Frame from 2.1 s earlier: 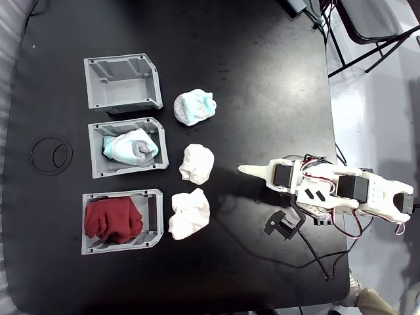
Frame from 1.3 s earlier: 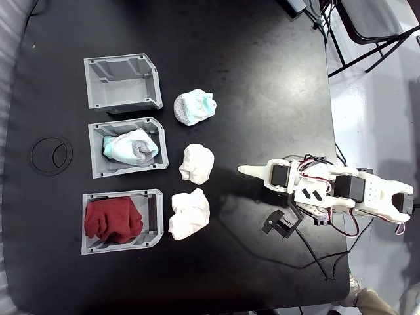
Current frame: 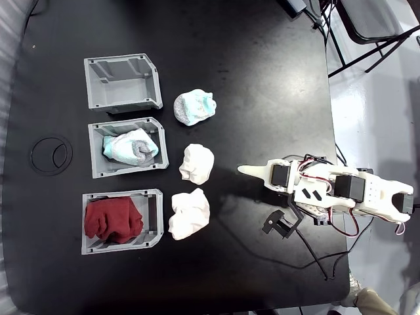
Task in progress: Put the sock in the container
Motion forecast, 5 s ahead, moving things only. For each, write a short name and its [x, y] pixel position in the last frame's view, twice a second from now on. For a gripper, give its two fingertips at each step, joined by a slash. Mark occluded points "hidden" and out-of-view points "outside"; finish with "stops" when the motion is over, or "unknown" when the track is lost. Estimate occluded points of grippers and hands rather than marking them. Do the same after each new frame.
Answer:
gripper: [237, 167]/[237, 167] [245, 162]/[245, 162] [238, 135]/[238, 135] [241, 117]/[241, 117] [223, 103]/[223, 103] [200, 87]/[200, 87] [201, 95]/[201, 95] [203, 87]/[203, 87] [203, 92]/[203, 92] [194, 86]/[194, 85] [199, 92]/[199, 92]

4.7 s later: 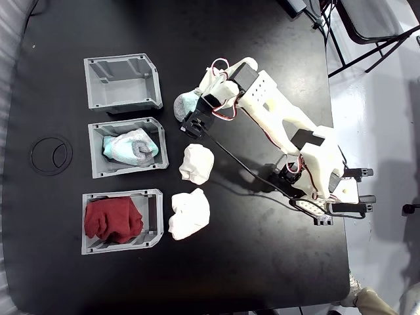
mint, white and gray sock: [194, 107] [194, 107] [194, 107] [194, 107] [195, 108] [202, 110] [203, 110] [183, 119] [153, 130] [129, 127] [128, 140]
gripper: [198, 93]/[198, 93] [199, 93]/[197, 91] [205, 98]/[178, 85] [207, 108]/[181, 97] [205, 108]/[180, 97] [204, 110]/[194, 105] [203, 108]/[201, 107] [185, 117]/[182, 116] [149, 126]/[147, 125] [122, 124]/[120, 124] [125, 135]/[123, 135]

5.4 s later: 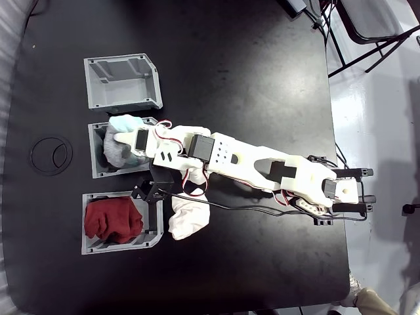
mint, white and gray sock: [125, 140] [113, 143] [119, 144] stops
gripper: [125, 137]/[118, 138] [125, 137]/[100, 138] [149, 146]/[125, 146] [167, 148]/[162, 149] [184, 148]/[184, 148] [219, 158]/[219, 158] [231, 162]/[231, 162] [220, 160]/[220, 160] stops

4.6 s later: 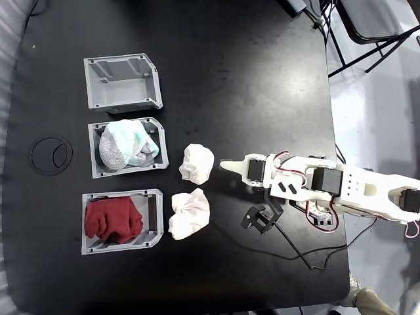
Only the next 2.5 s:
gripper: [220, 163]/[220, 163] [220, 163]/[220, 163] [220, 163]/[220, 163] [223, 161]/[223, 161] [225, 162]/[225, 162] [228, 162]/[228, 162]

